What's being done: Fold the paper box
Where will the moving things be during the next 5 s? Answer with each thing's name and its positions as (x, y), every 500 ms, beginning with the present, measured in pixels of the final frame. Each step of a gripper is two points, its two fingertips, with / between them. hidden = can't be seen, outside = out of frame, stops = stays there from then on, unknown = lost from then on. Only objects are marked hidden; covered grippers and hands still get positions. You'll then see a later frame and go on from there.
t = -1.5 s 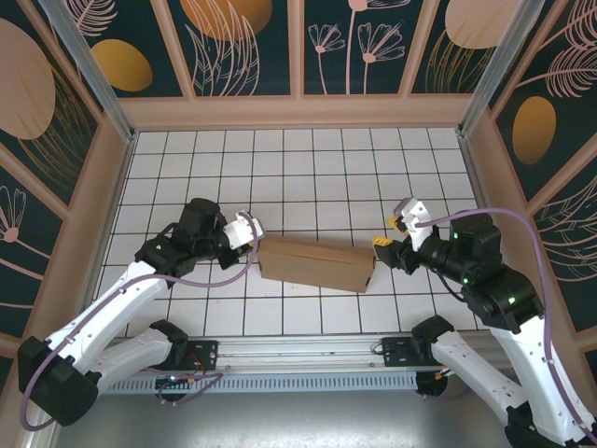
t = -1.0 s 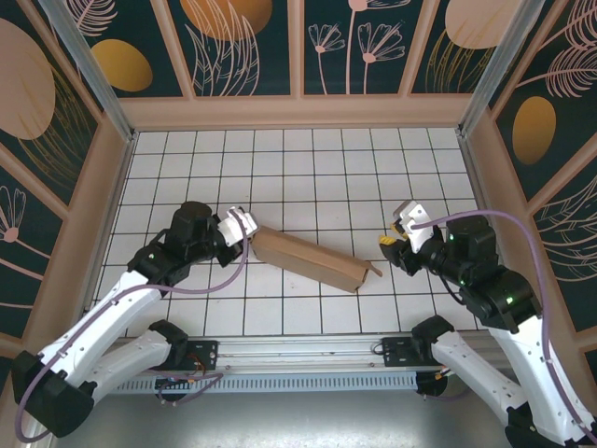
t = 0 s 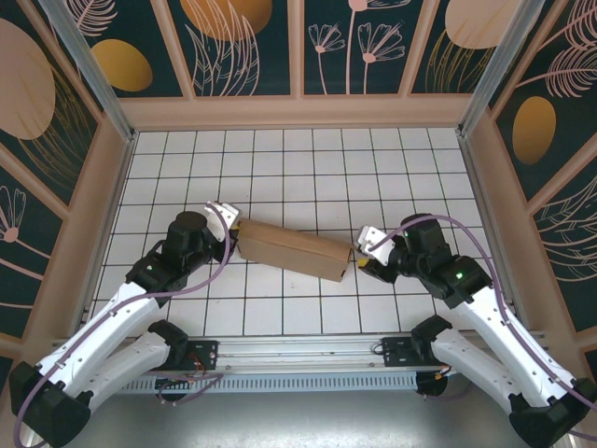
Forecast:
brown cardboard box: (294, 250) (295, 250) (297, 250) (301, 245) (307, 240) (309, 241) (309, 244) stops
robot's left gripper: (234, 225)/(235, 225) (237, 227)/(238, 227) (238, 228)/(238, 228) (243, 230)/(243, 230) (250, 228)/(250, 228) (252, 227)/(252, 227) (253, 228)/(253, 228) (253, 228)/(253, 228) (251, 228)/(252, 228) (251, 227)/(251, 227) (252, 232)/(253, 232)
robot's right gripper: (359, 260)/(364, 247) (358, 248)/(360, 244) (361, 250)/(363, 245) (363, 240)/(363, 240) (362, 226)/(362, 226) (364, 225)/(364, 225) (367, 233)/(367, 233) (366, 232)/(366, 232) (366, 236)/(366, 236) stops

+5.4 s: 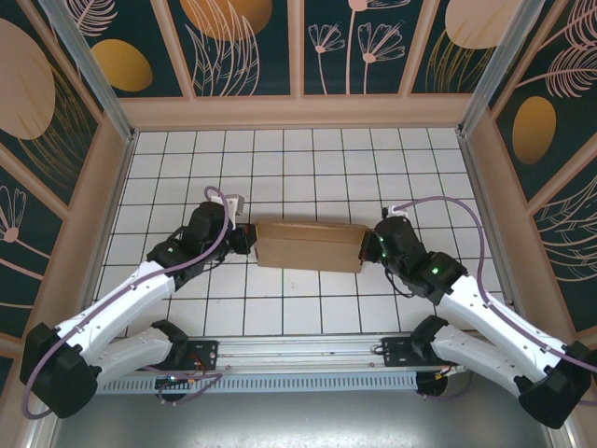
brown cardboard box: (310, 245) (314, 247) (315, 247) (314, 247) (313, 246) (312, 246) (312, 247) (312, 248) (311, 247) (307, 233) (306, 187)
robot's left gripper: (255, 231)/(255, 231) (259, 231)/(259, 231) (260, 231)/(260, 231) (259, 233)/(259, 233) (254, 234)/(266, 236) (248, 237)/(262, 239) (246, 218)/(261, 214) (250, 236)/(259, 233) (255, 238)/(258, 236) (250, 221)/(252, 220) (250, 168)/(251, 167)
robot's right gripper: (367, 238)/(367, 238) (359, 242)/(374, 243) (355, 240)/(374, 240) (376, 218)/(388, 223) (369, 235)/(379, 239) (368, 233)/(379, 238) (368, 233)/(379, 238) (367, 237)/(378, 241) (364, 237)/(370, 240) (359, 222)/(365, 224) (357, 163)/(362, 165)

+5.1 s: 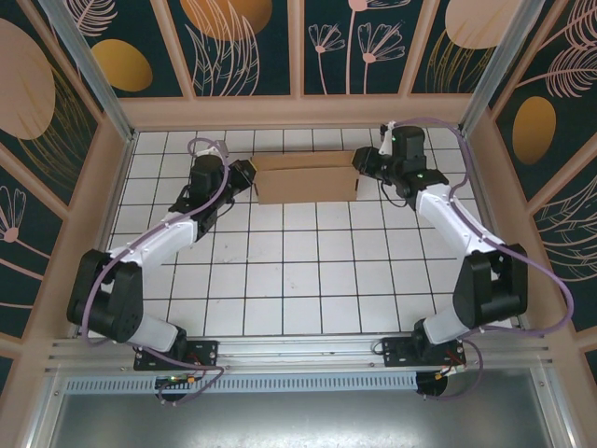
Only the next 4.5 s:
brown cardboard box: (306, 177) (304, 200) (304, 223) (303, 220) (301, 201) (299, 194) stops
robot's left gripper: (251, 165)/(252, 165) (249, 188)/(250, 187) (230, 234)/(242, 228) (255, 231)/(262, 227) (253, 205)/(259, 201) (232, 191)/(258, 180) (174, 226)/(209, 223) (151, 232)/(185, 221) (156, 205)/(190, 199) (158, 204)/(191, 199)
robot's right gripper: (355, 157)/(360, 159) (351, 189)/(356, 189) (355, 221)/(369, 220) (349, 231)/(356, 233) (343, 197)/(349, 198) (340, 182)/(367, 187) (375, 226)/(408, 223) (400, 220)/(433, 221) (404, 195)/(436, 198) (403, 197)/(434, 200)

